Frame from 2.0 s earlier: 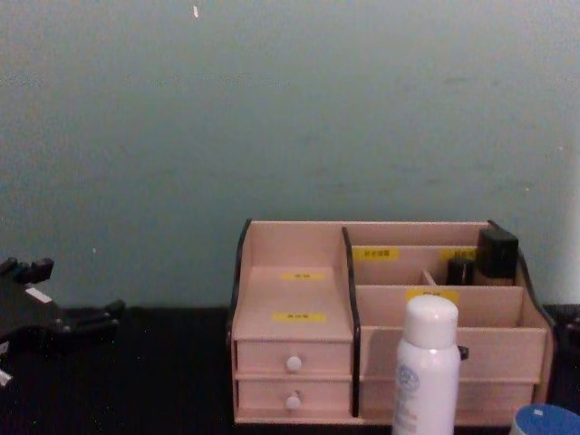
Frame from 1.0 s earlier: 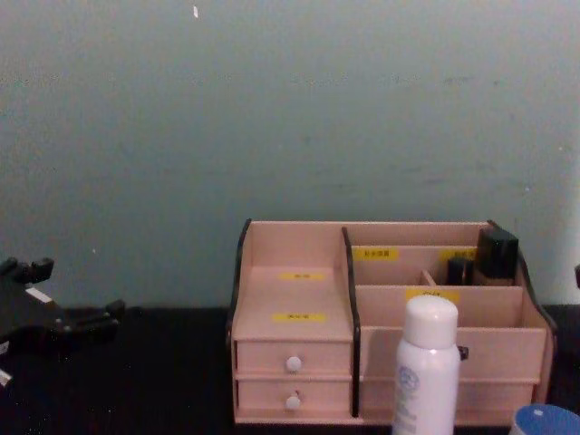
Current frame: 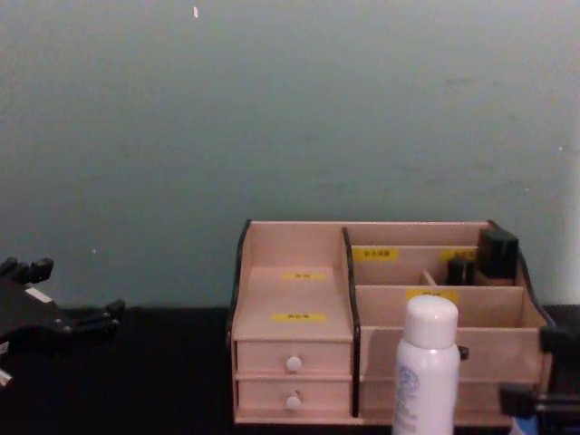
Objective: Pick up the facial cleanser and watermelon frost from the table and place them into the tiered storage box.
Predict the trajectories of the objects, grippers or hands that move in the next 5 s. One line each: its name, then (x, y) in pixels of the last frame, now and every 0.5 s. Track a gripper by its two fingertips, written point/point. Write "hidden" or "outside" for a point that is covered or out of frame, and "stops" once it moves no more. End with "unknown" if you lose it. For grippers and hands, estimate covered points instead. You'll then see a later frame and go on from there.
white spray bottle: (426, 388) (426, 388) (426, 388) (426, 388) (426, 388) (426, 388) (425, 388) (423, 351) (418, 253) (413, 188) (406, 193)
robot's right gripper: (507, 395)/(546, 337) (448, 412)/(484, 358) (418, 411)/(455, 362) (403, 410)/(440, 363) (398, 410)/(434, 363) (400, 405)/(432, 365) (405, 398)/(427, 370) (402, 379)/(422, 350) (399, 229)/(424, 213) (395, 184)/(421, 171) (385, 189)/(412, 176)

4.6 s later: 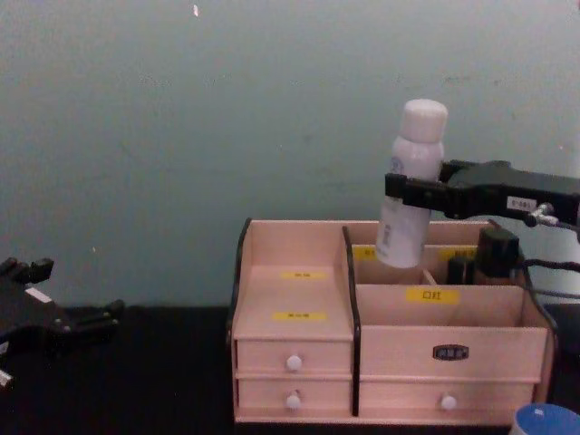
white spray bottle: (411, 185) (404, 196) (402, 219) (403, 228) (403, 237) (404, 249) (404, 255) stops
robot's right gripper: (392, 183)/(419, 170) (385, 194)/(412, 181) (385, 218)/(411, 205) (384, 242)/(410, 229) (385, 242)/(410, 230) (379, 245)/(417, 226) (378, 243)/(421, 221) (422, 202)/(468, 179) (515, 266)/(558, 237) (565, 394)/outside (558, 431)/outside

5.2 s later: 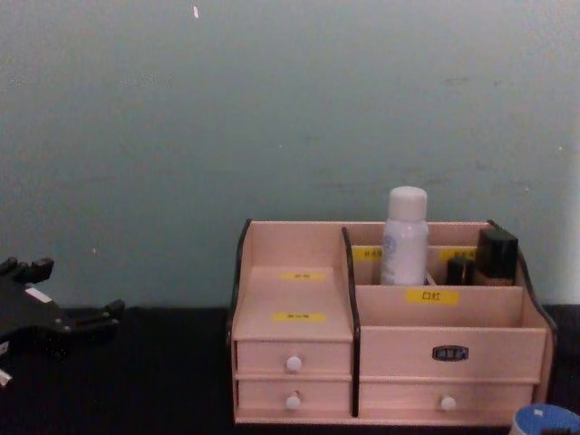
cream jar with blue lid: (545, 432) (545, 432) (545, 432) (545, 432) (544, 432) (535, 428) (503, 407) (420, 338) (357, 288) (324, 278) (304, 278)
robot's right gripper: outside outside outside/(570, 412) outside/(570, 412) outside/(564, 416) outside/(563, 417) (503, 406)/(528, 372) (416, 327)/(441, 297) (347, 272)/(374, 246) (304, 260)/(332, 236) (292, 265)/(321, 245)

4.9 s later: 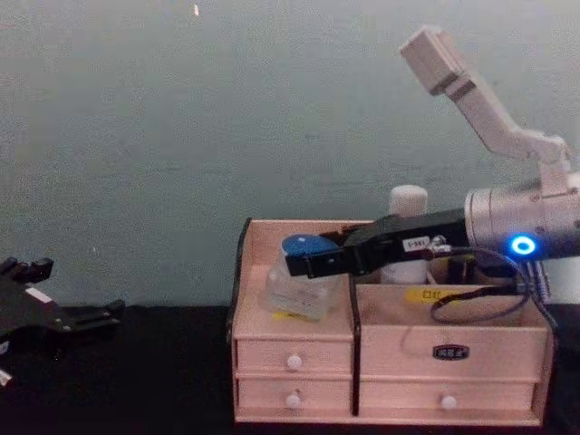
robot's right gripper: (293, 264)/(322, 244) (292, 269)/(322, 250) (292, 269)/(321, 249) (288, 273)/(328, 246) (299, 247)/(341, 221) (371, 251)/(414, 223) (564, 255)/outside outside outside stops

